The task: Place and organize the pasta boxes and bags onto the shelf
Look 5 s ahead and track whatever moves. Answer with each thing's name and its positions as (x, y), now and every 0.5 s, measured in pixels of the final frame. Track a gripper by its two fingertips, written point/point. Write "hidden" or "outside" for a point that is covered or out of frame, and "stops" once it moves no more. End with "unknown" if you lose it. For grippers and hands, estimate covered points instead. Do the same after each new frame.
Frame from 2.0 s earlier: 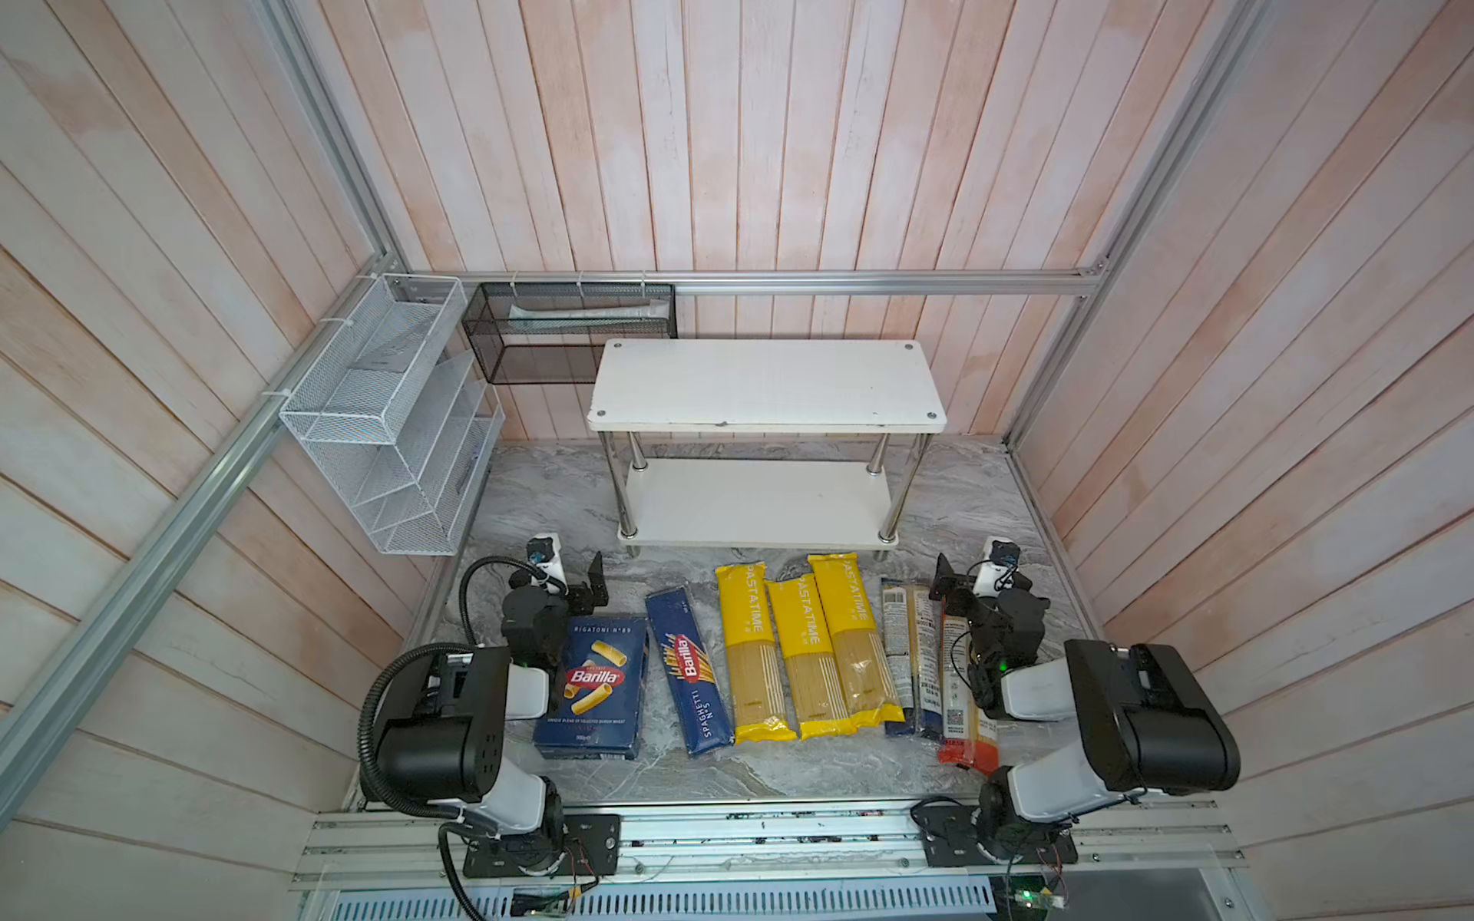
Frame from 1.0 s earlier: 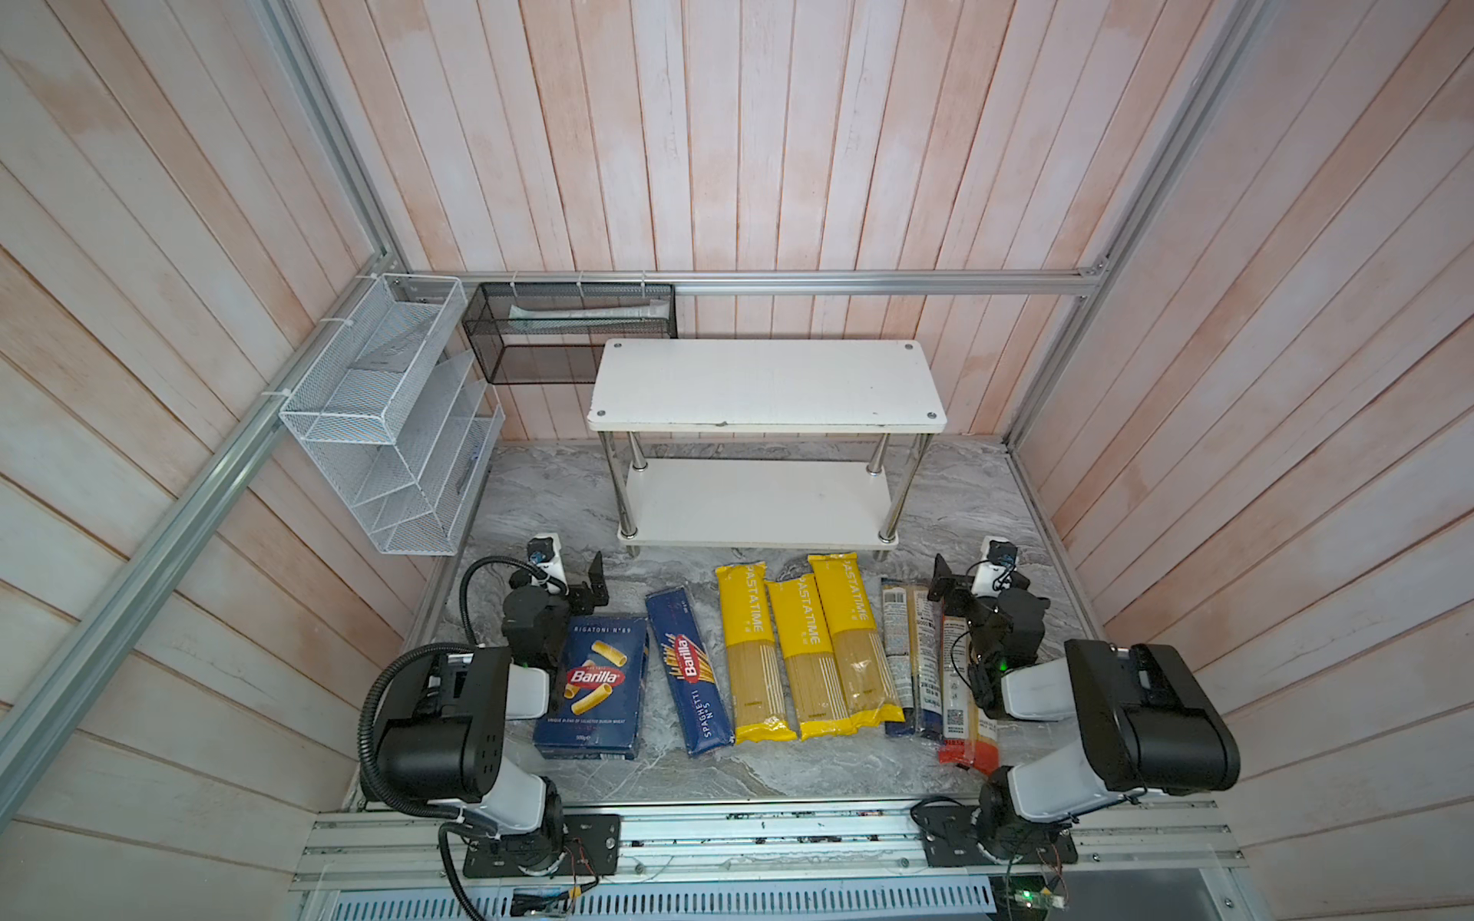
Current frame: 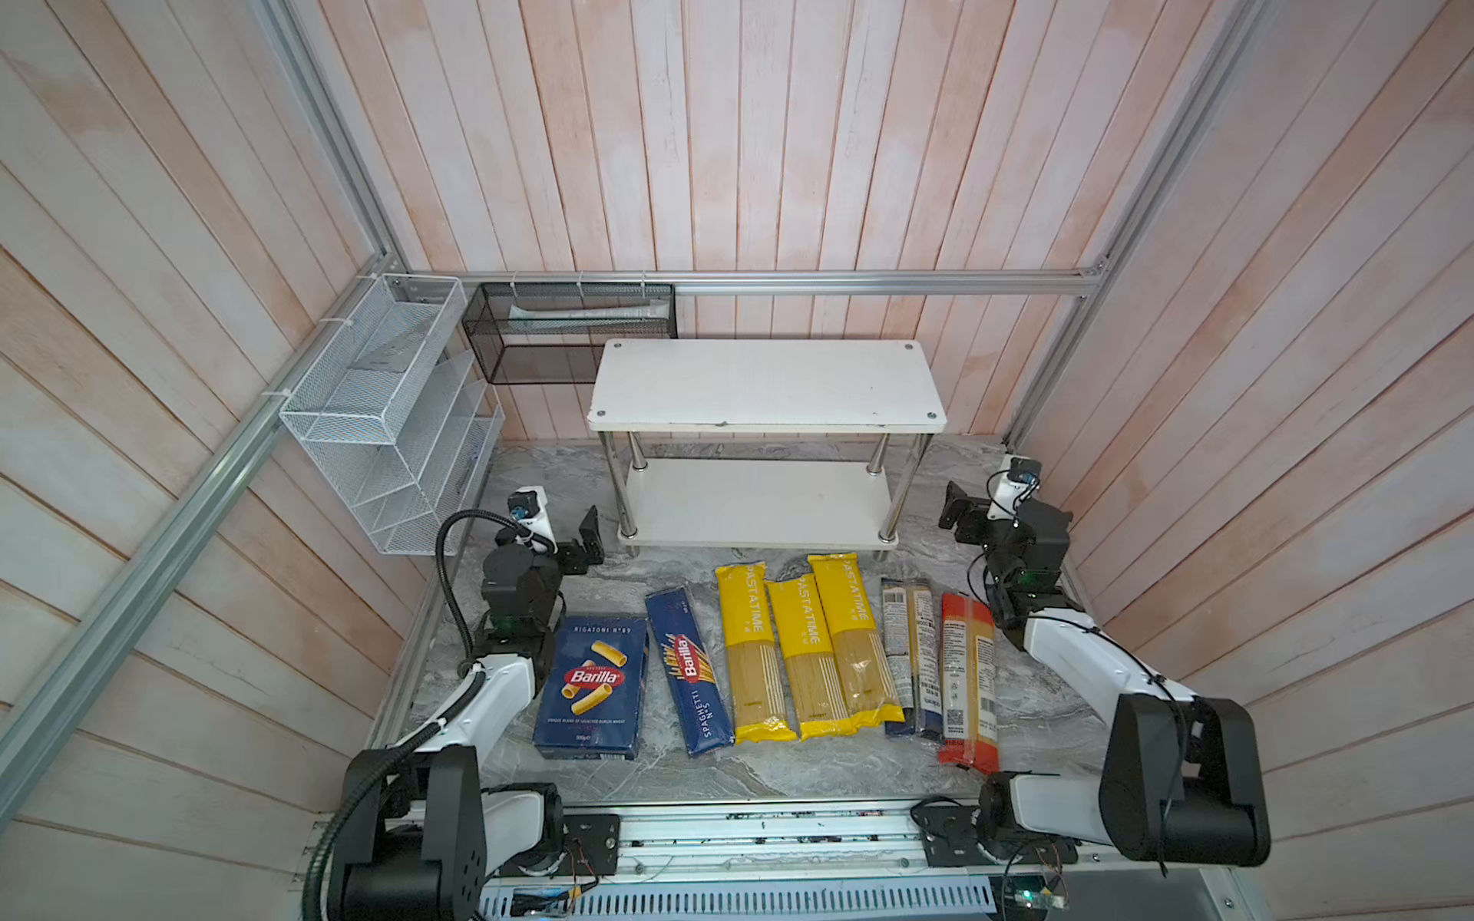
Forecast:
robot's left gripper: (536, 513)/(594, 510) (599, 543)/(652, 548) (607, 577)/(658, 584) (609, 577)/(660, 586) (611, 578)/(661, 587) (611, 578)/(661, 587) (612, 579)/(662, 588) (613, 579)/(663, 589) (605, 574)/(657, 583) stops
robot's right gripper: (949, 486)/(1007, 493) (858, 560)/(913, 556) (846, 612)/(897, 607) (837, 639)/(885, 633) (832, 643)/(880, 638) (835, 644)/(880, 641) (836, 644)/(878, 642) (842, 643)/(869, 642) stops

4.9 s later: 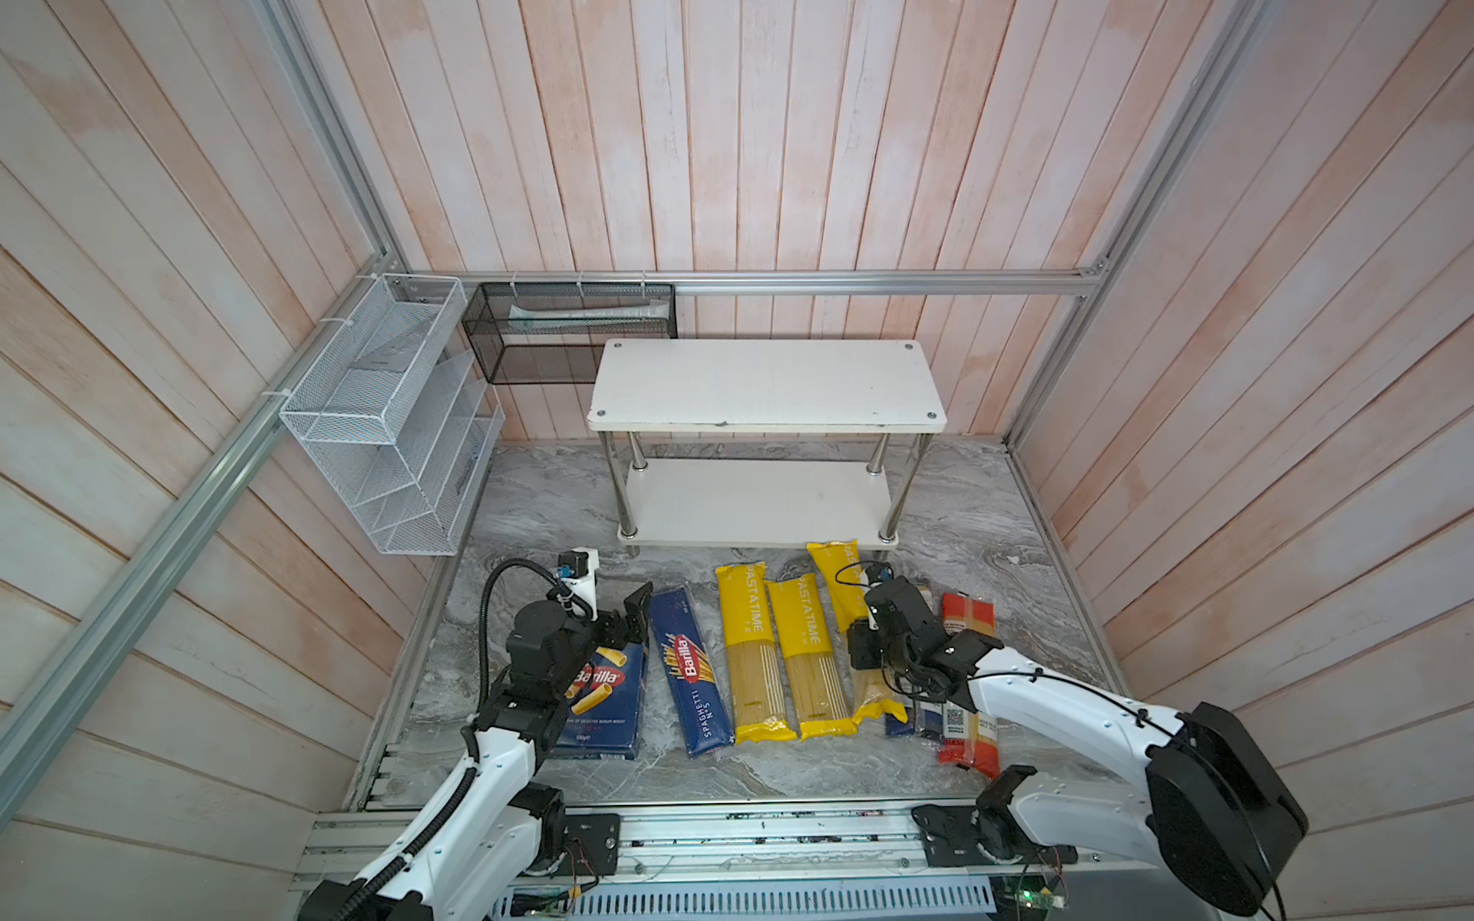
yellow spaghetti bag: (859, 631) (859, 624) (861, 615) (867, 594) (876, 575) (887, 553) (899, 494) (919, 458) (927, 430) (929, 404) (929, 383)
robot's right gripper: (849, 633)/(862, 632) (850, 628)/(863, 627) (851, 618)/(864, 616) (857, 599)/(870, 597) (864, 582)/(877, 579) (874, 555)/(888, 551) (892, 492)/(906, 491) (904, 470)/(917, 470) (913, 437)/(926, 438) (918, 411)/(930, 413) (912, 395)/(924, 397)

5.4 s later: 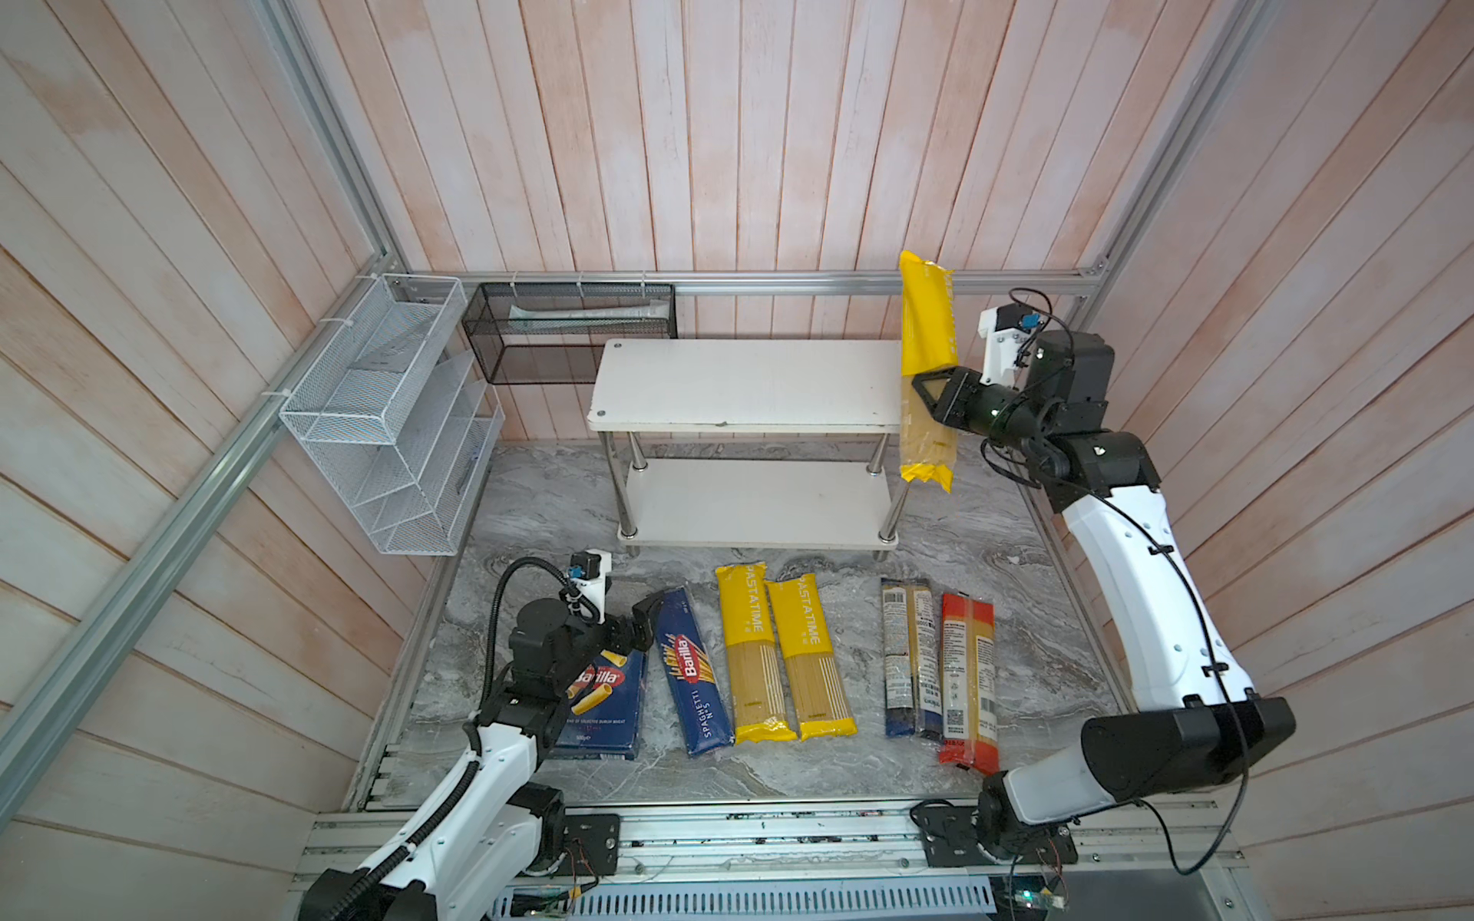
yellow spaghetti bag: (928, 371) (917, 367) (902, 388) (896, 401) (896, 403) (896, 403) (896, 403) (896, 401) (894, 399) (890, 392) (887, 387)
robot's right gripper: (914, 379)/(925, 382) (903, 374)/(914, 378) (902, 372)/(915, 378) (905, 349)/(922, 356) (938, 367)/(960, 372) (941, 470)/(964, 470) (919, 486)/(940, 485) (889, 481)/(909, 480) (878, 482)/(898, 481) (859, 478)/(878, 477) (847, 466)/(866, 463)

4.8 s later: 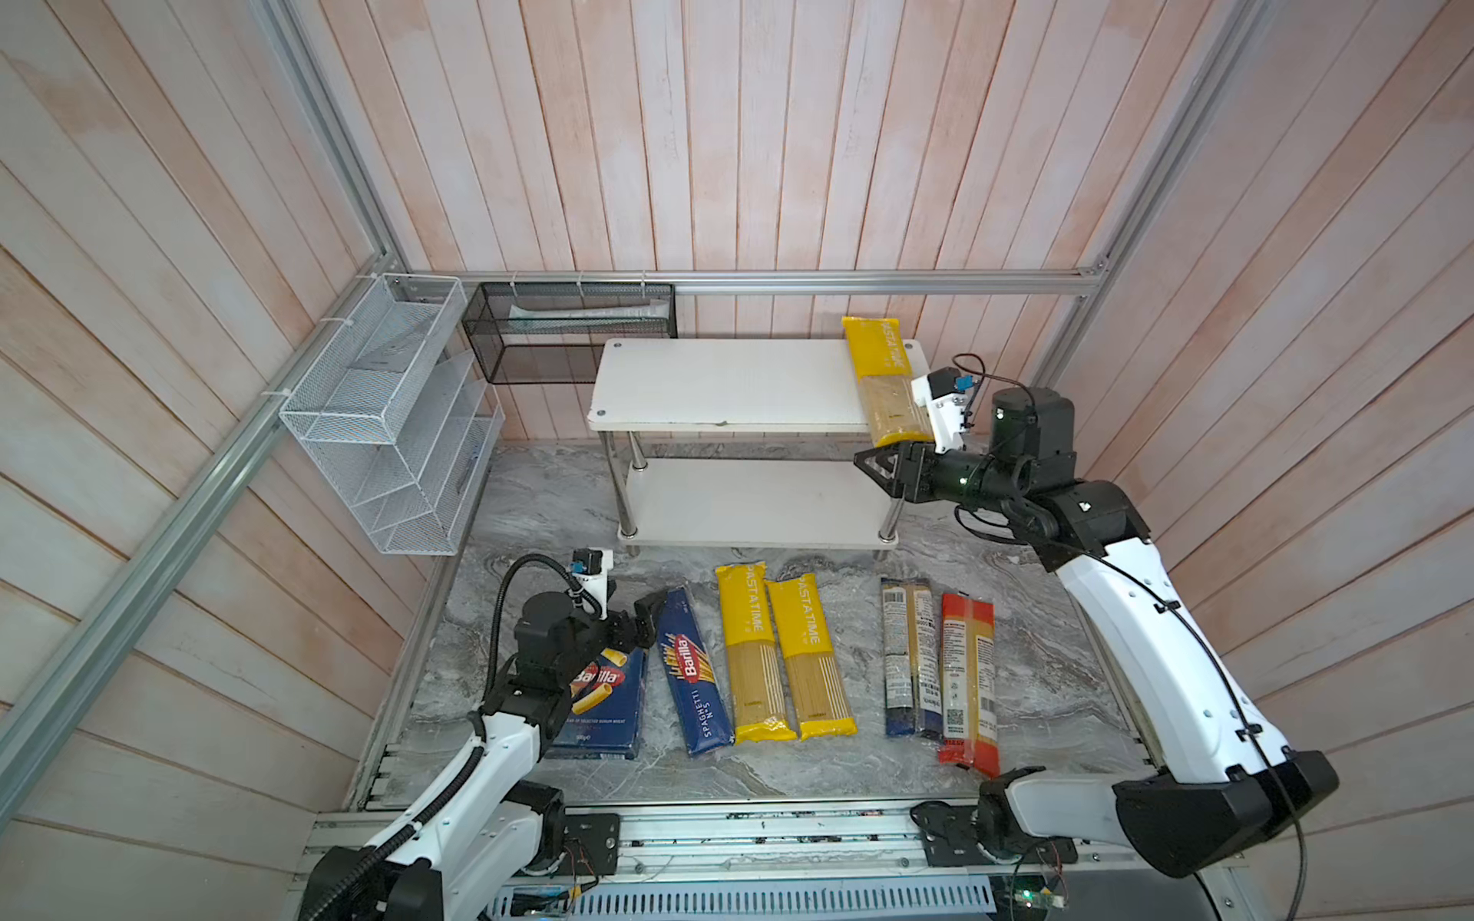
robot's left gripper: (616, 583)/(665, 594) (621, 575)/(668, 586) (624, 580)/(671, 591) (636, 607)/(679, 619) stops
robot's right gripper: (854, 459)/(874, 458) (841, 532)/(861, 523) (844, 613)/(866, 608) (840, 630)/(868, 630) (820, 649)/(856, 648) (810, 671)/(853, 667) (795, 677)/(844, 670) stops

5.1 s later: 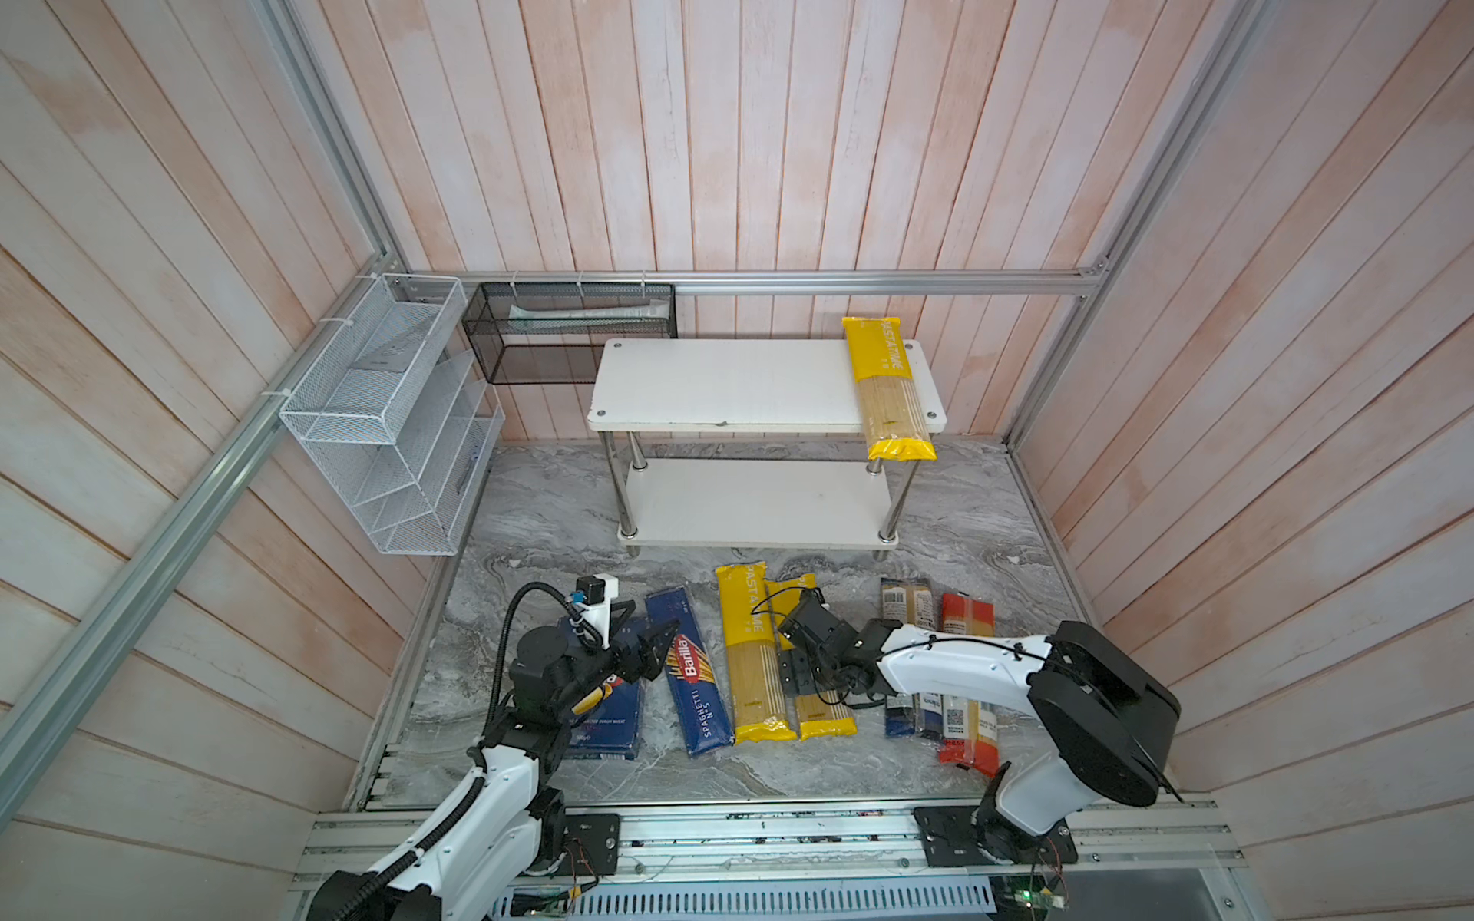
robot's right gripper: (787, 672)/(837, 662) (792, 671)/(837, 662) (798, 669)/(831, 663) (803, 667)/(828, 663) (813, 671)/(837, 668) (804, 672)/(855, 665) (798, 672)/(850, 665) (804, 666)/(837, 663) (821, 672)/(842, 671) (823, 659)/(842, 659) (825, 650)/(842, 650)

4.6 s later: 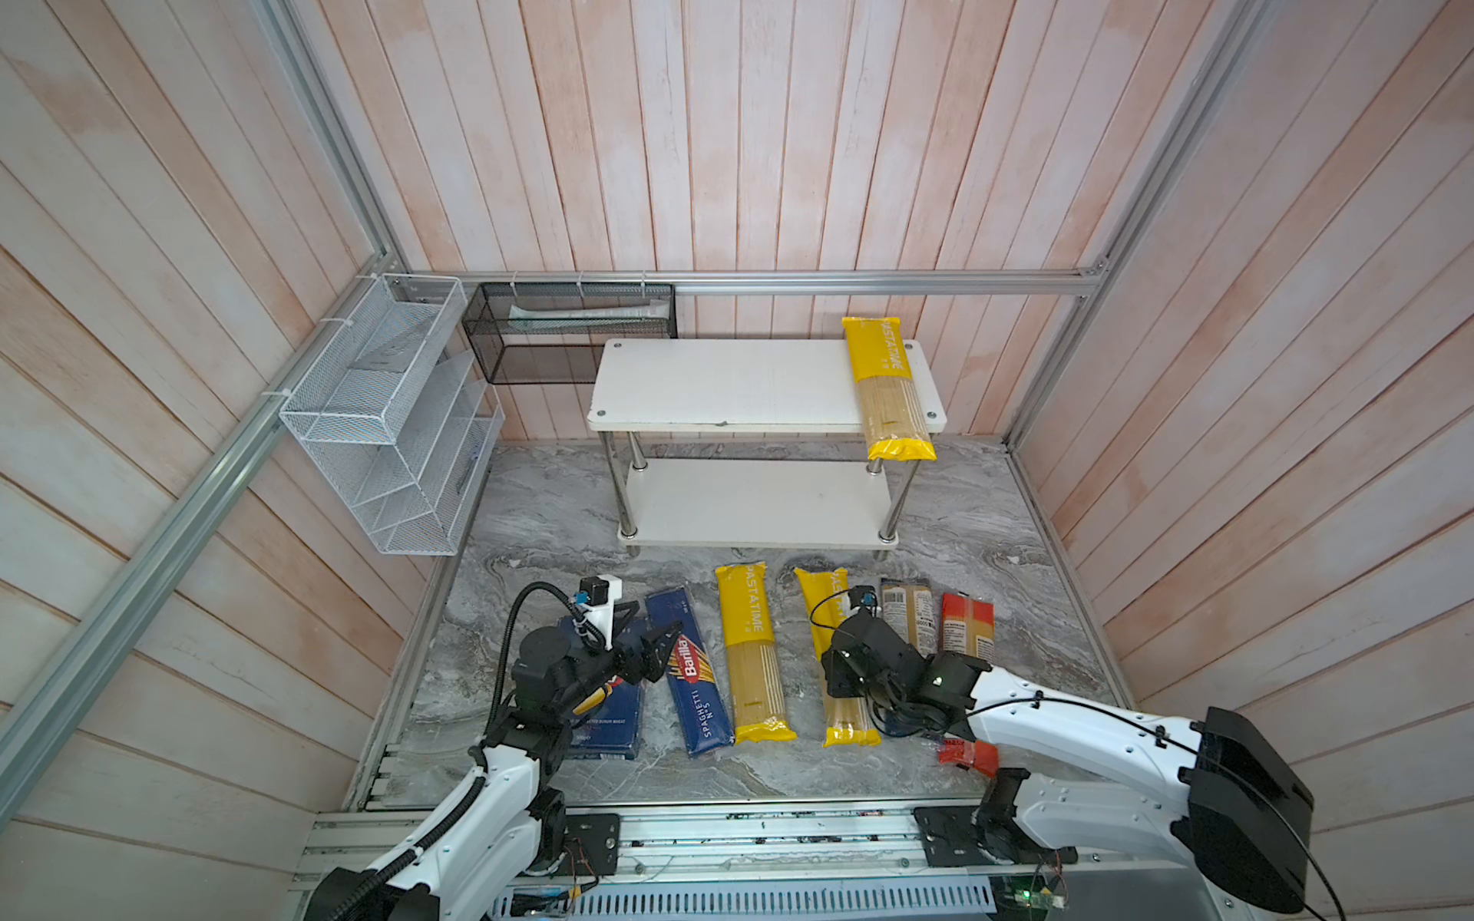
yellow spaghetti bag: (838, 656) (838, 645) (826, 614) (820, 586) (816, 560) (817, 517) (812, 465) (807, 430) (806, 400) (805, 375) (811, 362)
robot's right gripper: (824, 658)/(842, 657) (824, 647)/(842, 646) (812, 617)/(829, 616) (808, 585)/(825, 582) (803, 560)/(820, 557) (800, 526)/(819, 523) (800, 472)/(819, 470) (794, 433)/(811, 433) (793, 413)/(811, 412) (785, 383)/(802, 383) (800, 371)/(817, 372)

